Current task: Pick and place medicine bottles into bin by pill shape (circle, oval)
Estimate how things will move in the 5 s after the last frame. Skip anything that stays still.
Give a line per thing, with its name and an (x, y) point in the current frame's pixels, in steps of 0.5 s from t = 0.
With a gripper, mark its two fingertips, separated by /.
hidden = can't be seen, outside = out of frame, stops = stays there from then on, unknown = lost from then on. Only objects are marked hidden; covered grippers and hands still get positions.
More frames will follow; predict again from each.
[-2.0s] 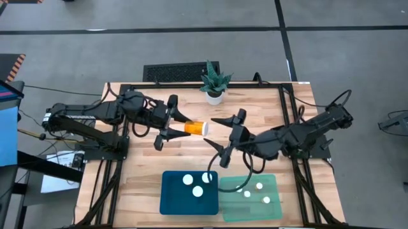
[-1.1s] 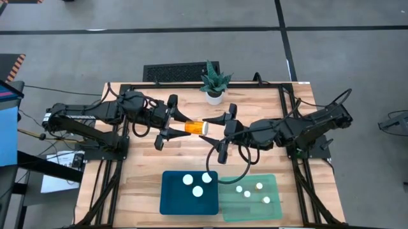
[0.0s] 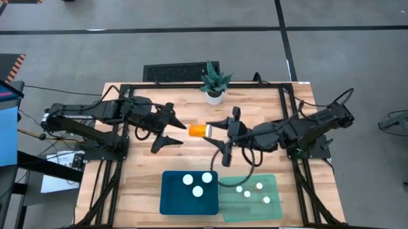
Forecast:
orange pill bottle with white cap: (200, 131) (209, 173) (210, 191) hidden hidden hidden hidden hidden hidden hidden hidden
robot's left gripper: (186, 129)/(182, 142) (169, 122)/(168, 136) (165, 121)/(164, 134) stops
robot's right gripper: (202, 136)/(206, 123) (210, 178)/(212, 167) (210, 198)/(212, 187) (211, 206)/(212, 195) (210, 202)/(212, 191) (210, 200)/(212, 190) (209, 197)/(210, 187) (209, 195)/(210, 185) stops

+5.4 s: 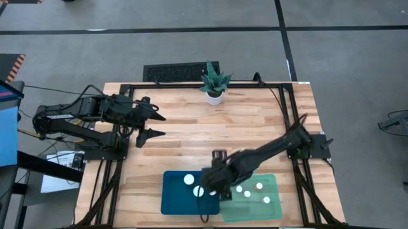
robot's left gripper: (164, 120)/(164, 133) (148, 118)/(143, 133) (143, 117)/(139, 131) (150, 126)/(145, 136) (158, 136)/(153, 145) (159, 141)/(154, 151) stops
robot's right gripper: (215, 186)/(214, 172) (243, 137)/(245, 123) (256, 128)/(260, 117) (265, 122)/(267, 113) (258, 130)/(260, 122) (256, 137)/(256, 127) stops

